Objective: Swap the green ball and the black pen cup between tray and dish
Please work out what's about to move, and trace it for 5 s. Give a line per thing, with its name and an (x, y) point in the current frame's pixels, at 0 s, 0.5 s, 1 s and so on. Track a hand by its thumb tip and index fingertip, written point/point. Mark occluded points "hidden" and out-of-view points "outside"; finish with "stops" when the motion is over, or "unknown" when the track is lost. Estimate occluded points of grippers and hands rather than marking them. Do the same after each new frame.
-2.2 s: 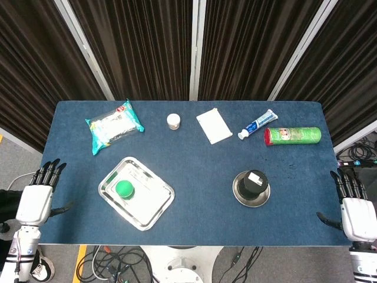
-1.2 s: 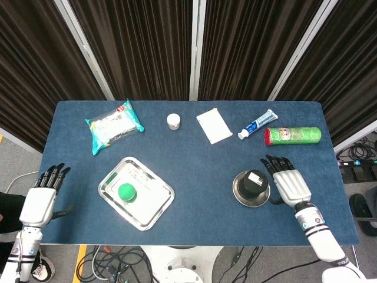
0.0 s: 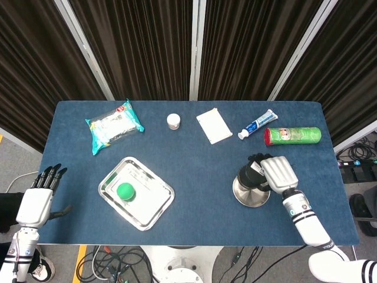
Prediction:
green ball: (125, 191) (125, 191) (125, 191) (125, 191) (125, 191) (126, 191) (126, 192) (127, 192) (144, 195) (173, 200) (204, 201)
black pen cup: (252, 175) (214, 157) (191, 159) (187, 163) stops
left robot hand: (71, 207)/(67, 168) (71, 209)/(67, 169) (70, 209)/(66, 169) (70, 209)/(66, 169) (90, 212)/(92, 172) (119, 213)/(129, 175) (130, 208)/(139, 178) (132, 203)/(137, 183) (148, 206)/(154, 188) (175, 211)/(185, 194) (205, 212)/(217, 198)
right robot hand: (257, 187)/(248, 159) (219, 169)/(207, 140) (195, 167)/(181, 143) (193, 172)/(175, 140) (228, 167)/(217, 127) (279, 168)/(282, 123) (292, 176)/(299, 131) (291, 176)/(298, 131) (297, 175)/(306, 130) (307, 173)/(321, 128) (323, 173)/(343, 129)

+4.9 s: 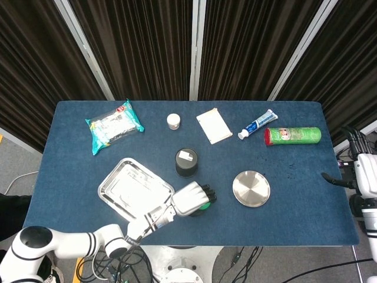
black pen cup: (187, 163) (187, 163) (187, 163) (187, 163) (187, 163) (187, 162) (186, 160) (179, 162) (150, 175) (137, 184) (135, 187)
left robot hand: (203, 212)/(216, 198) (208, 212)/(220, 199) (208, 212)/(221, 200) (206, 212)/(223, 197) (199, 193)/(215, 174) (193, 172)/(206, 151) (193, 167)/(202, 148) (184, 170)/(192, 153) (152, 185)/(162, 164) (136, 196)/(145, 174) (133, 200)/(143, 176)
right robot hand: (322, 173)/(342, 129) (325, 173)/(348, 129) (326, 173)/(349, 129) (327, 173)/(349, 129) (328, 173)/(352, 129) (328, 173)/(351, 129) (328, 173)/(350, 129) (327, 172)/(349, 129) (322, 173)/(343, 130) (314, 176)/(330, 132) (305, 176)/(318, 132)

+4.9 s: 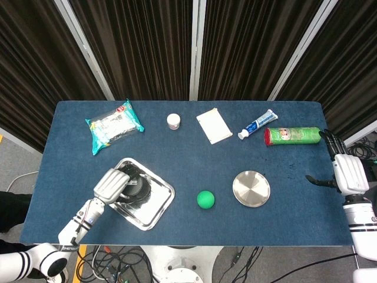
green ball: (206, 199) (206, 199) (206, 199) (206, 199) (206, 199) (206, 200) (205, 200) (207, 200) (209, 198) (254, 184) (255, 189)
left robot hand: (132, 200)/(141, 179) (130, 198)/(142, 166) (103, 189)/(109, 154) (68, 187)/(63, 151) (58, 192)/(53, 157) (58, 193)/(51, 157) (57, 193)/(50, 158) (58, 193)/(51, 159) (59, 193)/(52, 159) (61, 191)/(55, 156) (62, 192)/(56, 157)
right robot hand: (306, 176)/(319, 132) (298, 176)/(307, 132) (271, 185)/(269, 142) (228, 206)/(208, 170) (213, 213)/(190, 180) (213, 215)/(190, 184) (210, 214)/(194, 192) (209, 211)/(196, 191) (210, 208)/(197, 188) (252, 195)/(245, 173) (253, 200)/(246, 177)

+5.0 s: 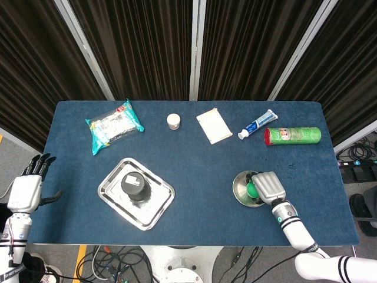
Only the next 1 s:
green ball: (255, 189) (253, 187) (246, 182)
left robot hand: (62, 192)/(56, 157) (62, 192)/(57, 157) (62, 201)/(58, 165)
right robot hand: (253, 200)/(246, 177) (253, 200)/(243, 174) (299, 205)/(307, 168)

